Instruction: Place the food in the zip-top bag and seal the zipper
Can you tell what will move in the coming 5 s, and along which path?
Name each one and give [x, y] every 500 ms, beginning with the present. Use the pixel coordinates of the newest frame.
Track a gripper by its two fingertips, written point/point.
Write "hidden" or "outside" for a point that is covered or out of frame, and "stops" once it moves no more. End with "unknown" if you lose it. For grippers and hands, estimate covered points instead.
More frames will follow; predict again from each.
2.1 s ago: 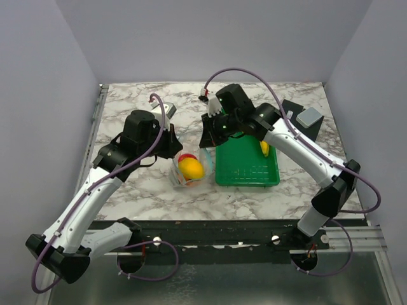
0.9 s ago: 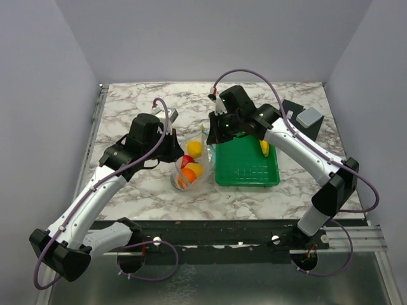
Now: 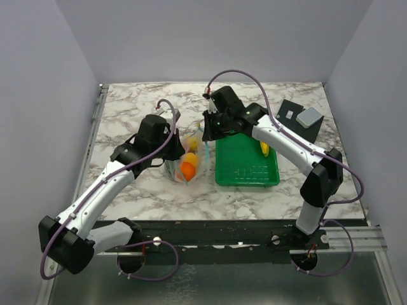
clear zip-top bag: [188, 158] [186, 154] [179, 151] [179, 154] stops
round orange: [186, 171] [180, 166] [173, 163] stops
yellow lemon: [191, 146] [192, 143] [182, 139] [181, 142] [184, 140] stops
round golden-yellow fruit: [190, 161] [187, 161] [181, 158] stops
red apple: hidden [182, 152] [174, 148] [173, 151] [175, 148] stops
robot's left gripper: [185, 151]/[185, 151] [179, 136]/[179, 136] [174, 133]/[174, 133] [175, 139]/[175, 139] stops
robot's right gripper: [204, 139]/[204, 139] [204, 136]/[204, 136] [196, 133]/[196, 133] [198, 138]/[198, 138] [204, 137]/[204, 137] [202, 133]/[209, 132] [218, 122]/[229, 122] [222, 123]/[238, 124] [221, 121]/[237, 126] [222, 120]/[236, 127] [221, 114]/[234, 122]

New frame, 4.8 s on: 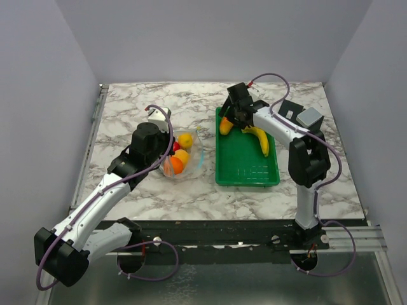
orange-yellow mango: [226, 125] [227, 125] [227, 125] [228, 127] [229, 127] [230, 128] [217, 133] [202, 141] [192, 149] [186, 145] [185, 147]
robot's right gripper: [222, 116]/[235, 123] [221, 117]/[234, 125] [224, 122]/[234, 128] [225, 123]/[233, 128] [228, 126]/[236, 131] [228, 128]/[237, 130] [224, 130]/[232, 131] [197, 145]/[205, 143] [191, 155]/[199, 153] [183, 145]/[192, 145] [185, 143]/[195, 144]

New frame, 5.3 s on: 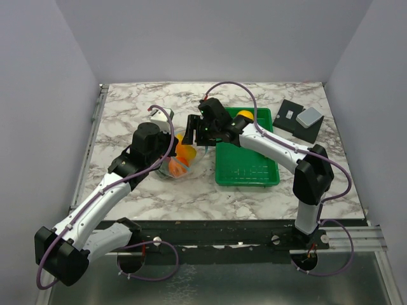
yellow bell pepper: [244, 119] [244, 119] hidden hidden hidden [244, 119] [244, 119] [244, 119] [242, 118] [240, 115] [238, 112]
robot's right gripper: [183, 143]/[197, 144] [185, 141]/[200, 142] [201, 136]/[217, 134] [220, 127]/[236, 126] [230, 122]/[248, 121] [231, 116]/[250, 116] [238, 108]/[257, 109] [236, 115]/[254, 115] [237, 115]/[251, 116] [239, 117]/[250, 117] [238, 106]/[248, 107]

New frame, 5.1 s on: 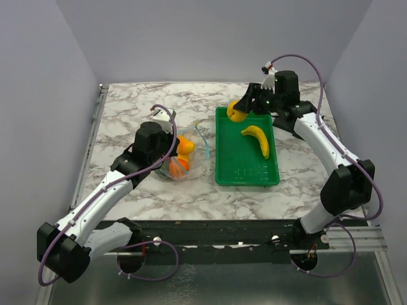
yellow bell pepper: [237, 111] [212, 129] [193, 143] [186, 150] [182, 150] [180, 148] [178, 147] [177, 148] [176, 148] [176, 149] [172, 149]
robot's right gripper: [235, 108]/[245, 108] [210, 126]/[218, 123] [191, 141]/[200, 137] [184, 145]/[193, 142] [177, 147]/[188, 146] [171, 141]/[182, 143] [168, 144]/[179, 146] [171, 142]/[187, 144] [178, 139]/[186, 140] [175, 144]/[180, 144] [170, 149]/[174, 150]

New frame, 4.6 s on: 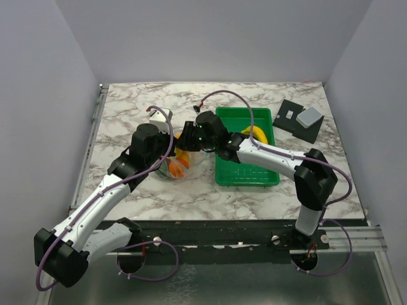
yellow banana bunch: [258, 140] [258, 140] [258, 140] [258, 140] [258, 140] [258, 140] [258, 140] [258, 140] [257, 134] [250, 127] [235, 126]
robot's right gripper: [174, 145]/[179, 145] [170, 150]/[174, 150] [175, 142]/[180, 142] [197, 138]/[203, 137] [229, 133]/[238, 132] [246, 136]/[261, 134] [253, 137]/[269, 135] [255, 136]/[268, 134] [259, 135]/[265, 134] [255, 121]/[262, 121] [238, 121]/[243, 121]

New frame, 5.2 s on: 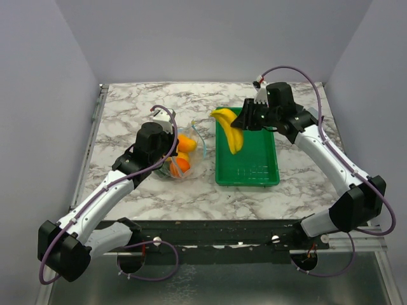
yellow bell pepper: [170, 149] [170, 149] [170, 149] [170, 149] [169, 150] [168, 154] [168, 159] stops
yellow banana bunch: [230, 129] [213, 139] [202, 147] [202, 150] [198, 146] [191, 145] [187, 142] [187, 146] [186, 152] stops
dark green vegetable: [164, 168] [164, 168] [164, 168] [164, 169] [164, 169] [164, 172] [169, 176] [168, 178] [162, 179] stops
robot's left gripper: [178, 140]/[178, 140] [178, 140]/[178, 140] [178, 140]/[178, 140] [178, 140]/[178, 140] [178, 140]/[178, 140] [179, 141]/[179, 141] [184, 144]/[184, 144] stops
robot's right gripper: [233, 125]/[238, 125] [217, 137]/[221, 136] [205, 140]/[210, 140] [207, 150]/[212, 149] [202, 143]/[207, 143] [193, 140]/[198, 140] [188, 136]/[193, 137] [189, 145]/[195, 145] [184, 148]/[189, 149] [182, 151]/[187, 151] [183, 145]/[194, 145]

